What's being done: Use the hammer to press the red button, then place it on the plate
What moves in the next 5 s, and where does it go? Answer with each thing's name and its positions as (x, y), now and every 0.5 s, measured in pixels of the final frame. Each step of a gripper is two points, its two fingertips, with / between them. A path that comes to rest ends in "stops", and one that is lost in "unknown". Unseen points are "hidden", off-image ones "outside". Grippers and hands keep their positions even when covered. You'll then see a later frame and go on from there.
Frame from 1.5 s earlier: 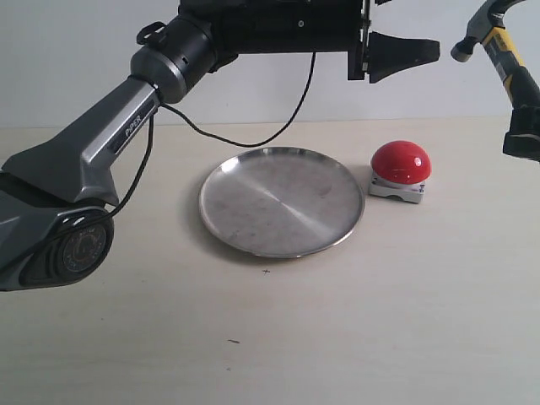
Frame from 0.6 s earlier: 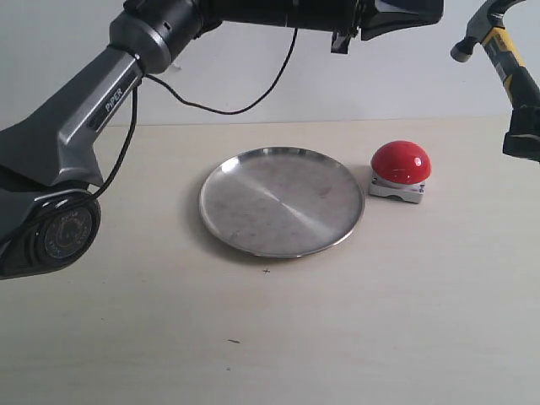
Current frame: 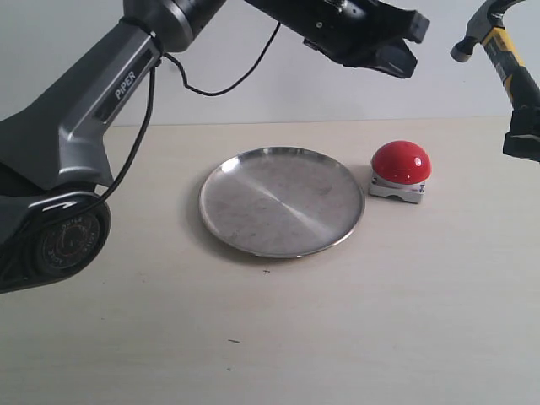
black and yellow hammer: (515, 78) (518, 75) (522, 72) (526, 69) (526, 73) (526, 76) (525, 77) (526, 78) (525, 84) (520, 94) (520, 94)
robot's left gripper: (409, 72)/(410, 72) (400, 82)/(400, 82) (419, 71)/(419, 71) (429, 73)/(430, 73) outside outside outside (480, 19)/(480, 19) (420, 109)/(421, 109) outside outside
robot's right gripper: (505, 142)/(526, 148) (506, 142)/(526, 147) (511, 140)/(532, 145) (517, 136)/(538, 141) (516, 138)/(538, 143) (519, 142)/outside (518, 143)/outside (523, 144)/outside (523, 147)/outside (517, 158)/(538, 160) (517, 159)/(538, 160)

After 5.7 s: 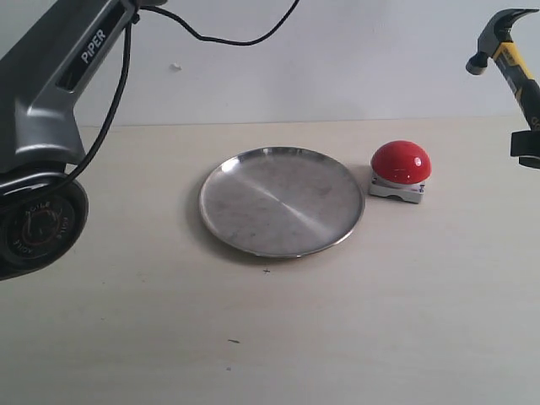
black and yellow hammer: (523, 89) (524, 89) (523, 89) (523, 89) (524, 88) (533, 64) (537, 61) stops
robot's right gripper: (520, 155)/outside (521, 154)/outside (520, 155)/outside (520, 156)/outside (521, 156)/outside outside outside stops

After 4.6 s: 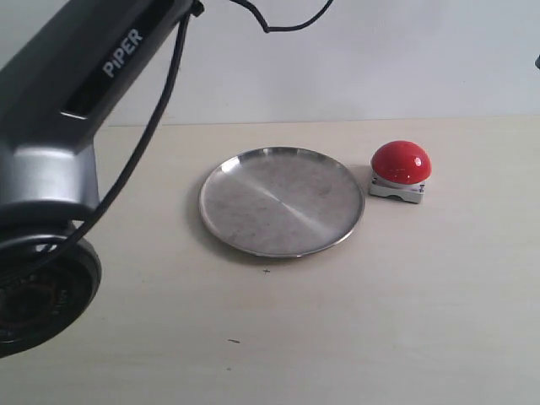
black and yellow hammer: (538, 62) (538, 62) (538, 62) (538, 62) (538, 62) (538, 62) (538, 62) (538, 62) (538, 62) hidden (525, 71)
robot's left gripper: outside outside outside outside outside (76, 54)/(76, 54) outside outside outside stops
robot's right gripper: outside outside outside outside outside outside outside outside outside outside (525, 136)/outside

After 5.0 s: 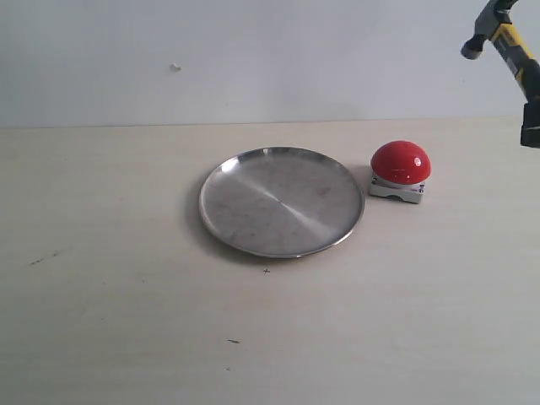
black and yellow hammer: (525, 71) (482, 131) (472, 126) (454, 114) (415, 127) (376, 139) (325, 129) (280, 156) (269, 175) (269, 184) (265, 187)
robot's right gripper: (525, 136)/outside (455, 171)/(476, 170) (461, 178)/(481, 177) (442, 206)/(461, 205) (352, 155)/(366, 161) (360, 167)/(379, 167) (304, 120)/(320, 129) (252, 179)/(266, 187) (246, 199)/(258, 207) (249, 202)/(261, 210) (240, 192)/(267, 210)

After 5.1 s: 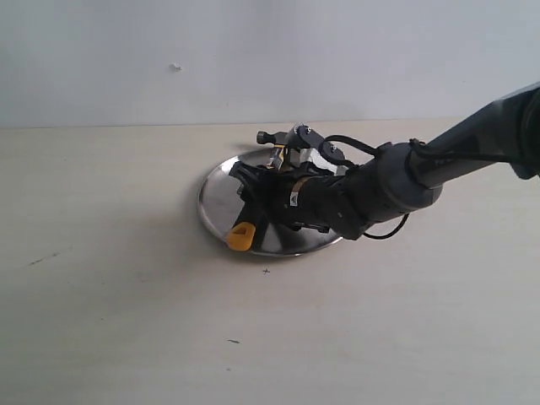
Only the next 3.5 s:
robot's right gripper: (241, 190)/(270, 209) (331, 223)/(331, 223) (387, 252)/(388, 252) outside outside stops

